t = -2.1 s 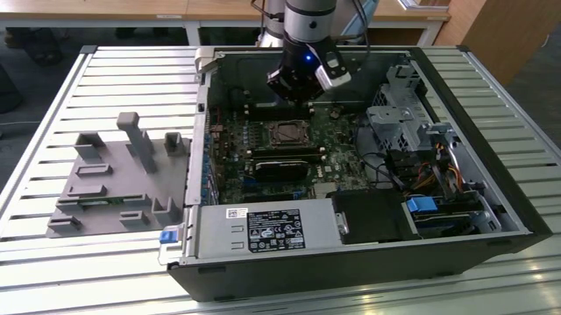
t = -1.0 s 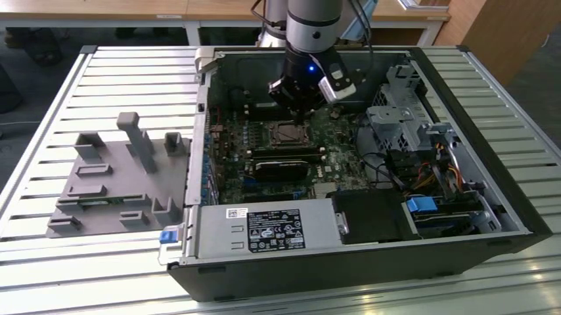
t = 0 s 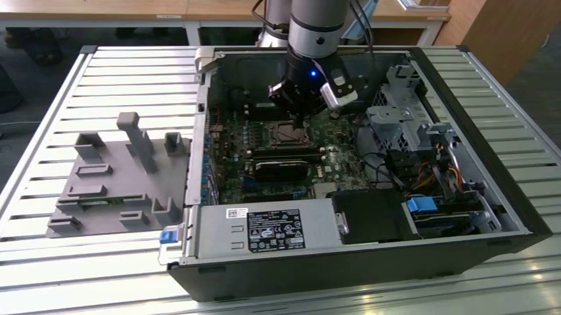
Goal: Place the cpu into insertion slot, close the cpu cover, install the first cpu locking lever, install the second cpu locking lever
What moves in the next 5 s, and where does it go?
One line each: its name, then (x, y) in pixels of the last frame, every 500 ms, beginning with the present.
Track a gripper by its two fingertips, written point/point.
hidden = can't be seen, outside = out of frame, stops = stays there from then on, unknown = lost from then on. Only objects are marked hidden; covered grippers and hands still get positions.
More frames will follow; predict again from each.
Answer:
gripper: (298, 132)/(298, 132) (298, 134)/(298, 134) (299, 137)/(298, 137) (297, 138)/(296, 138) (296, 139)/(295, 139) (293, 141)/(293, 141) (290, 142)/(289, 142) (288, 143)/(288, 143) (287, 145)/(287, 145) stops

